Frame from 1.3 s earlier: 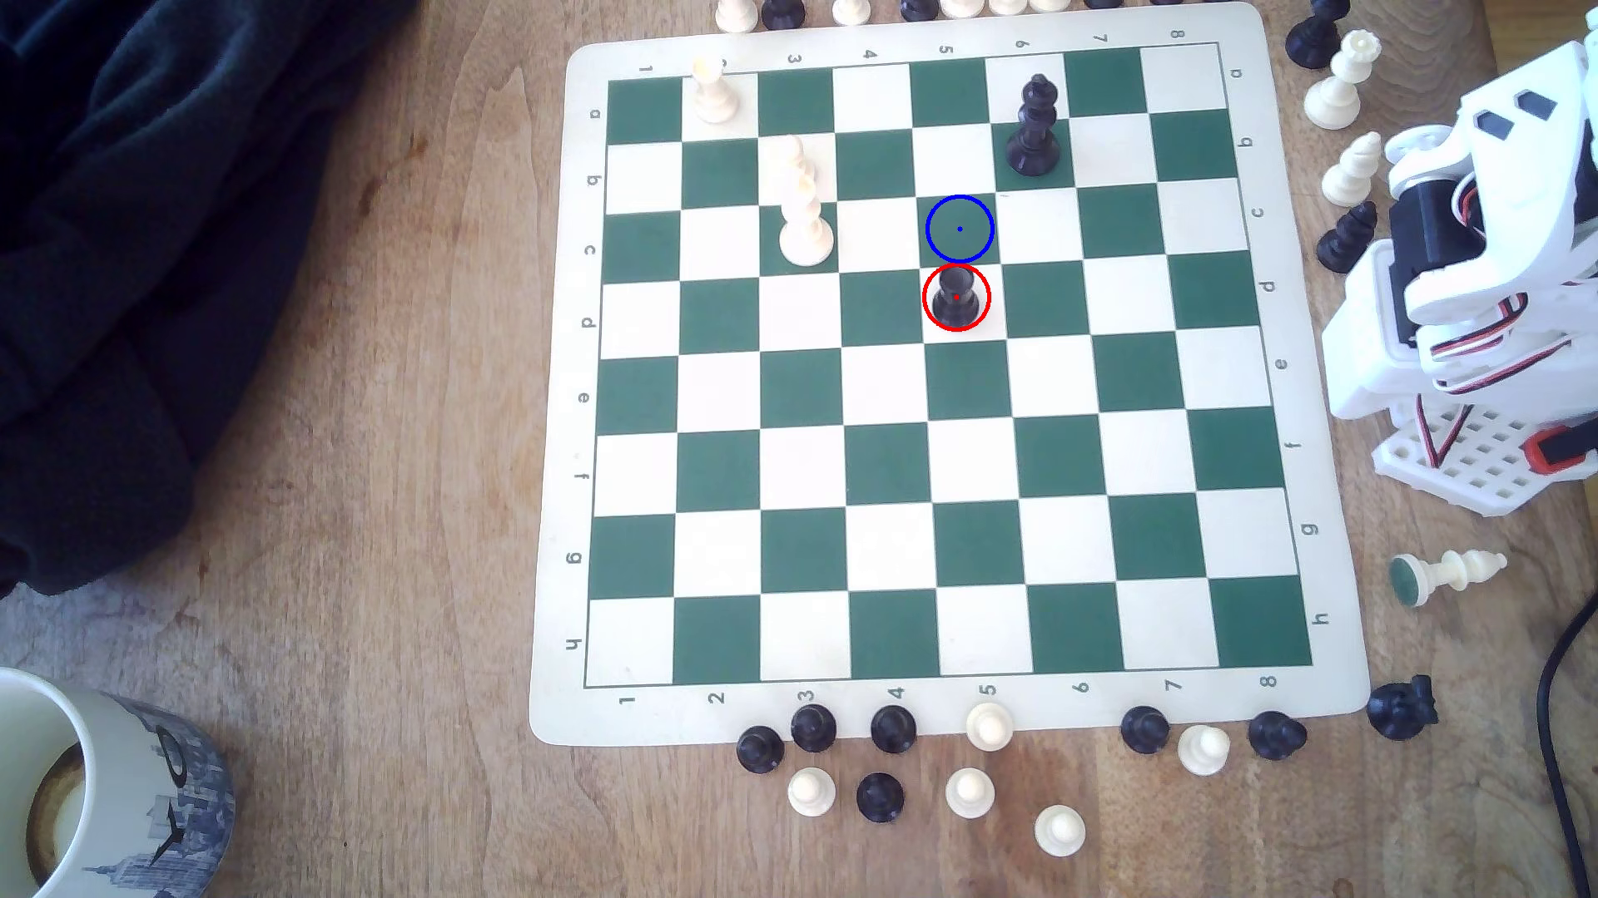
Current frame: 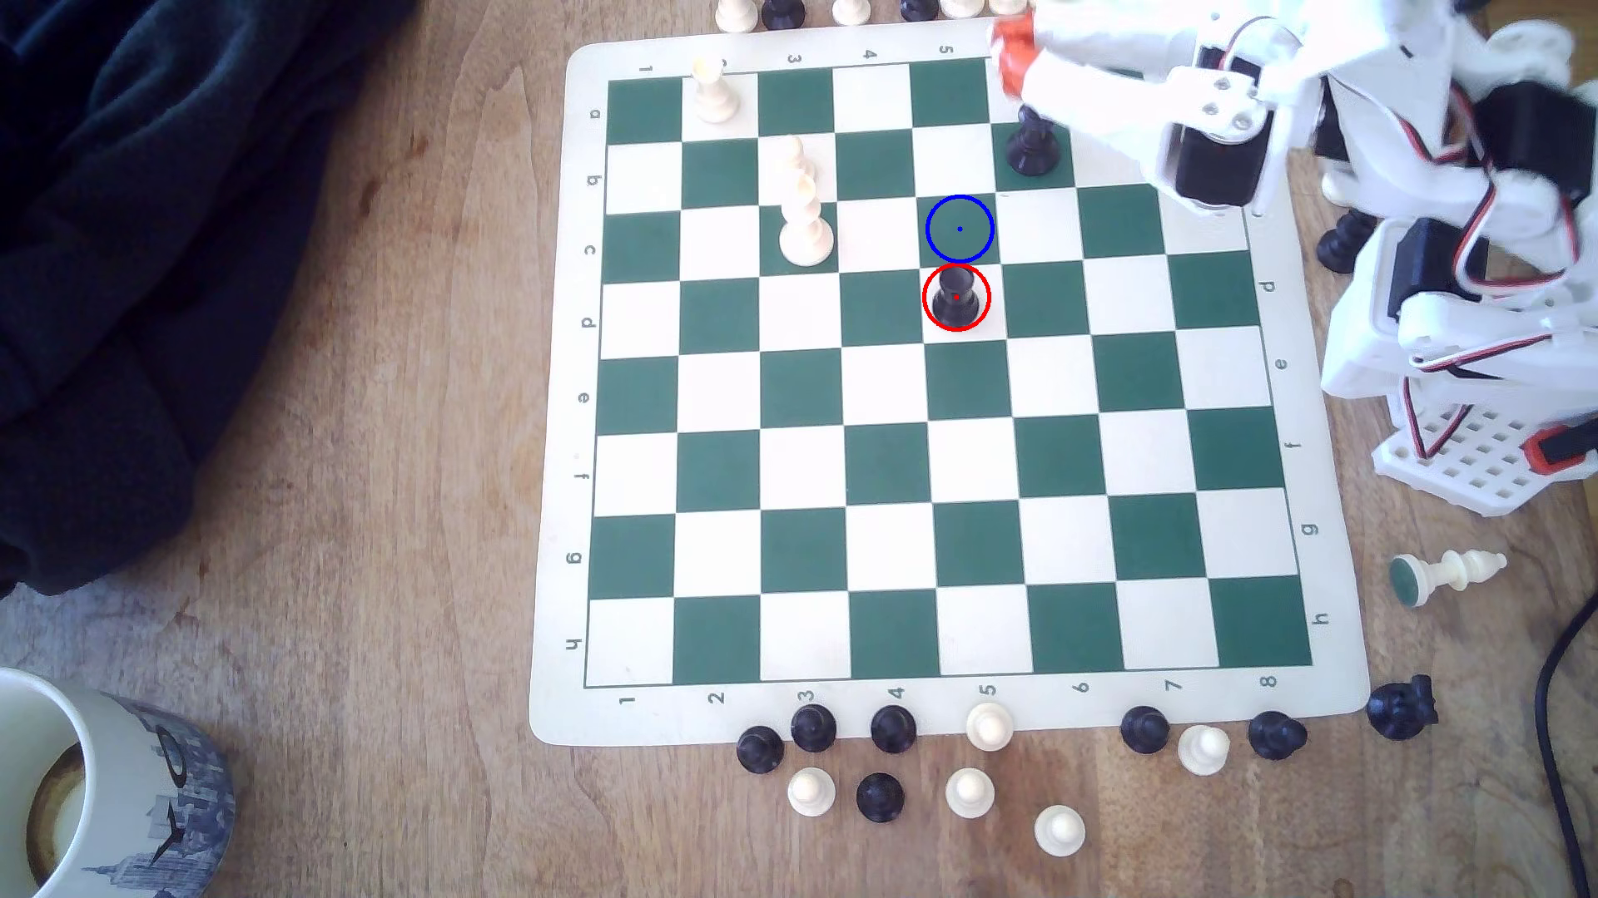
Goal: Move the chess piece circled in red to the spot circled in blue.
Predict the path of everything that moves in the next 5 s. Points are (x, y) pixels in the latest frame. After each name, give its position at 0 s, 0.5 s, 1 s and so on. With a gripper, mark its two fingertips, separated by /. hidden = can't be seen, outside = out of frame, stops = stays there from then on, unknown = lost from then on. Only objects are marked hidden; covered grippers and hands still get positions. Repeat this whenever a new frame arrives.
black chess rook: (956, 297) (956, 297) (956, 297) (956, 297) (956, 297) (956, 297) (959, 296) (966, 262) (976, 182) (964, 212) (961, 222)
gripper: (967, 101)/(967, 100) (990, 182)/(994, 174) (996, 261)/(1011, 226) (984, 276)/(1003, 238) (970, 298)/(989, 261) (950, 302)/(966, 269) (958, 305)/(967, 285) (974, 300)/(982, 282) (977, 197)/(988, 181) (962, 218)/(973, 202) (958, 225)/(970, 208)

